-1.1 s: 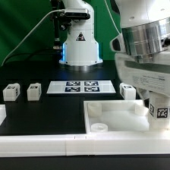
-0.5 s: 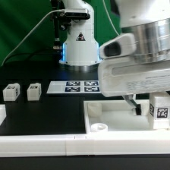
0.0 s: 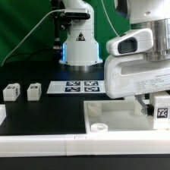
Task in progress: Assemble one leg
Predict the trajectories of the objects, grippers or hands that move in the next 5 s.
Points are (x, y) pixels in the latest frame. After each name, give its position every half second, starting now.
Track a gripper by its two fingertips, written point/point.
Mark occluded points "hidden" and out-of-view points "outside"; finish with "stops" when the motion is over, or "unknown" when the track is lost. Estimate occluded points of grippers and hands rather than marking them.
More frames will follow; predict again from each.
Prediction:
gripper: (148, 115)/outside (151, 114)/(166, 114) (156, 112)/(163, 117) (161, 111)/(161, 117) (151, 110)/outside (143, 113)/outside (144, 114)/outside (153, 114)/(167, 116) (158, 113)/(164, 118) (160, 113)/(161, 119) (154, 110)/outside

